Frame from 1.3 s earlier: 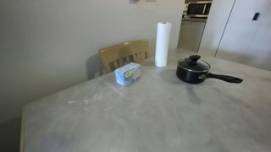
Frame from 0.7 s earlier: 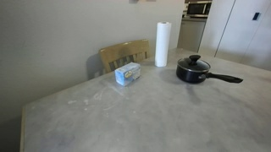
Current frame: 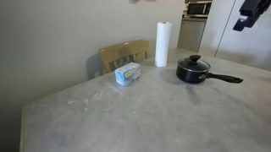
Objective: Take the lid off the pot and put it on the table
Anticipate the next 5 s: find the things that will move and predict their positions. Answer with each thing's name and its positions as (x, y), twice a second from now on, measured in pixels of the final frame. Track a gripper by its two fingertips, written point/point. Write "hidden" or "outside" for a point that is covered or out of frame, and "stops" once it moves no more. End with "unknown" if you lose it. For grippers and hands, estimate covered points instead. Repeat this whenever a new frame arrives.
glass lid with black knob: (194, 64) (194, 64) (194, 64) (194, 64) (194, 64) (194, 64) (194, 64) (194, 64) (194, 64) (194, 64) (191, 58)
black robot gripper: (237, 30)/(247, 27) (228, 33)/(236, 29) (219, 35)/(225, 32) (212, 38)/(215, 35) (211, 41)/(207, 38) (210, 43)/(203, 39) (202, 51)/(194, 45) (203, 56)/(192, 51) (202, 62)/(191, 57) (196, 62)/(190, 58) (193, 56)/(188, 52)

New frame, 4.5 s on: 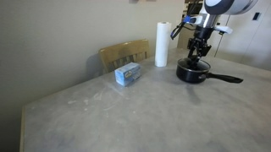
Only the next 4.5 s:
glass lid with black knob: (194, 64) (191, 57) (188, 51) (182, 66) (176, 80) (173, 93) (177, 100) (180, 107) (182, 110) (182, 110)
black robot gripper: (195, 62)/(190, 58) (192, 55)/(188, 52) (190, 48)/(186, 45) (182, 63)/(180, 59) (176, 78)/(175, 73) (173, 92)/(174, 85) (176, 99)/(177, 90) (179, 105)/(180, 94) (183, 103)/(183, 91) (187, 93)/(186, 81)

